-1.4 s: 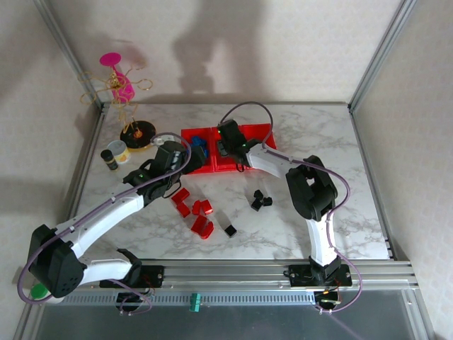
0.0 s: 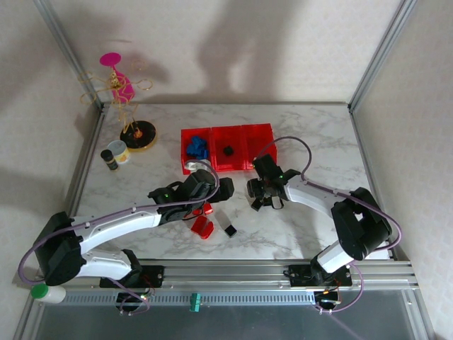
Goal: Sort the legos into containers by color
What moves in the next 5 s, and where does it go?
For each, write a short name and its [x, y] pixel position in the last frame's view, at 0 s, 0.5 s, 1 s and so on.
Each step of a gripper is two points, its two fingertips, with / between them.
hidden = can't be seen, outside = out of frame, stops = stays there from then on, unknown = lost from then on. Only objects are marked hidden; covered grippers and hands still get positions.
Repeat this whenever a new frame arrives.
black lego block: [258, 194] [251, 182] [244, 171] [231, 152] [228, 145] stops
black lego block: [268, 201] [268, 201] [268, 201] [268, 201] [268, 201] [268, 201] [268, 201] [268, 201] [268, 201] [268, 201] [260, 192]
robot's left gripper: [204, 187]/[229, 183] [204, 186]/[228, 182] [201, 183]/[225, 179] [187, 167]/[211, 161] [181, 164]/[206, 157] [182, 163]/[206, 157] [188, 172]/[212, 166] [199, 183]/[223, 179] [205, 189]/[229, 185] [207, 188]/[231, 185] [205, 184]/[230, 180]
robot's right gripper: [253, 189]/[264, 187] [255, 193]/[262, 191] [249, 182]/[254, 180] [229, 146]/[234, 146] [223, 138]/[231, 137] [226, 137]/[238, 136] [235, 151]/[249, 149] [249, 175]/[268, 175] [262, 192]/[277, 194] [264, 199]/[273, 200] [260, 184]/[268, 184]

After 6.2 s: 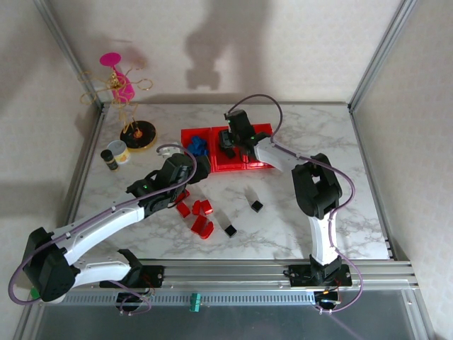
black lego block: [257, 206] [257, 206] [257, 206] [257, 206] [258, 207] [257, 203] [243, 181] [229, 156] [232, 159] stops
robot's left gripper: [178, 168]/[203, 160] [188, 175]/[212, 169] [197, 186]/[220, 182] [199, 190]/[223, 186] [199, 192]/[223, 187] [199, 191]/[223, 187] [188, 181]/[212, 174] [174, 174]/[198, 165] [175, 174]/[199, 166] [182, 182]/[205, 175] [188, 197]/[211, 190]
robot's right gripper: [223, 136]/[234, 134] [234, 145]/[248, 143] [246, 176]/[261, 175] [248, 197]/[266, 198] [257, 205]/[269, 204] [260, 207]/[269, 206] [237, 170]/[245, 170] [224, 146]/[233, 145] [222, 144]/[233, 142] [227, 162]/[240, 159] [231, 196]/[247, 191]

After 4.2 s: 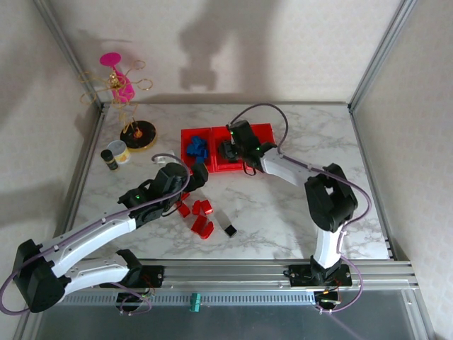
black lego block: [230, 231] [230, 231] [230, 231] [229, 227] [228, 219] [227, 210] [226, 205] hidden hidden [222, 145] [222, 145]
robot's left gripper: [177, 176]/[201, 167] [185, 188]/[208, 181] [187, 198]/[209, 190] [180, 199]/[202, 191] [179, 198]/[201, 190] [177, 197]/[200, 188] [169, 182]/[192, 172] [163, 177]/[186, 166] [168, 175]/[191, 165] [169, 174]/[191, 164] [164, 180]/[185, 170]
robot's right gripper: [224, 148]/[236, 146] [228, 178]/[242, 174] [232, 209]/[248, 203] [221, 232]/[236, 222] [226, 231]/[235, 225] [224, 223]/[231, 219] [220, 180]/[228, 178] [218, 145]/[225, 144] [217, 138]/[227, 136] [222, 141]/[236, 138] [216, 172]/[231, 166]

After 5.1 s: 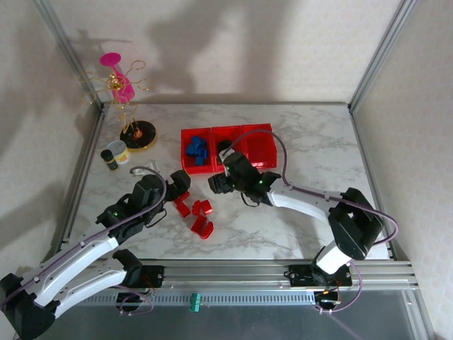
red lego block: [206, 207] [206, 207] hidden hidden hidden hidden hidden hidden hidden [258, 148] [258, 148]
robot's left gripper: [162, 184]/[183, 173] [155, 196]/[176, 184] [153, 197]/[174, 184] [153, 197]/[174, 184] [159, 194]/[180, 182] [178, 184]/[199, 175] [187, 178]/[210, 170] [183, 175]/[205, 166] [169, 181]/[191, 171] [160, 196]/[182, 184] [155, 198]/[175, 185]
robot's right gripper: [213, 180]/[229, 174] [205, 210]/[222, 201] [200, 209]/[214, 203] [205, 207]/[212, 204] [216, 185]/[223, 184] [252, 149]/[260, 150] [252, 137]/[263, 138] [248, 138]/[260, 138] [229, 162]/[244, 160] [212, 195]/[228, 189] [206, 212]/[222, 204]

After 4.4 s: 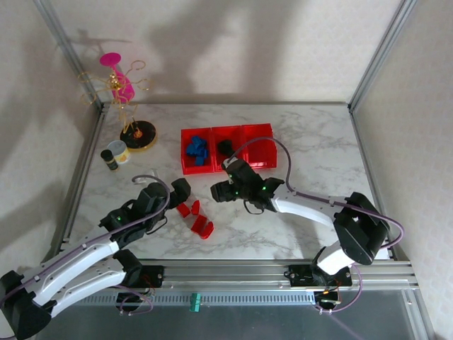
rounded red lego block: [196, 208] hidden hidden hidden hidden hidden hidden hidden [253, 141] stops
robot's left gripper: [162, 193]/[183, 182] [155, 198]/[176, 185] [152, 199]/[173, 186] [151, 199]/[172, 186] [152, 199]/[173, 186] [152, 199]/[173, 186] [157, 194]/[179, 182] [175, 184]/[197, 174] [183, 178]/[206, 170] [181, 177]/[204, 169] [168, 185]/[190, 175]
robot's right gripper: [215, 190]/[231, 185] [206, 211]/[222, 203] [200, 213]/[216, 205] [189, 209]/[204, 202] [194, 206]/[201, 203] [196, 205]/[201, 203] [206, 183]/[212, 182] [251, 146]/[257, 147] [249, 133]/[255, 134] [246, 131]/[254, 132] [224, 157]/[235, 156]

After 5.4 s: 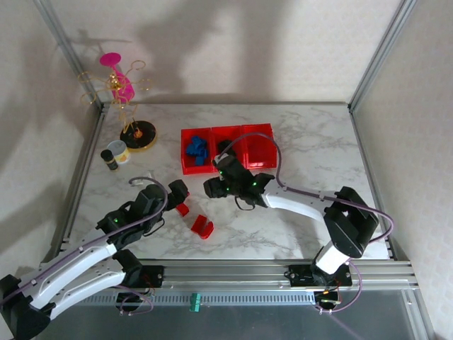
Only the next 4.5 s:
red lego block: [182, 209] [182, 209] [182, 209] [182, 209] hidden hidden hidden hidden hidden [260, 141]
robot's left gripper: [159, 195]/[180, 184] [150, 201]/[171, 187] [145, 204]/[165, 189] [144, 204]/[165, 189] [152, 197]/[173, 183] [175, 184]/[198, 175] [190, 175]/[214, 168] [190, 175]/[214, 168] [186, 171]/[210, 163] [168, 181]/[191, 171]
robot's right gripper: [208, 186]/[221, 182] [194, 210]/[209, 203] [178, 213]/[191, 204] [179, 211]/[186, 206] [191, 193]/[198, 190] [234, 157]/[241, 157] [249, 137]/[255, 137] [254, 137]/[264, 138] [248, 135]/[261, 135] [226, 166]/[241, 163]

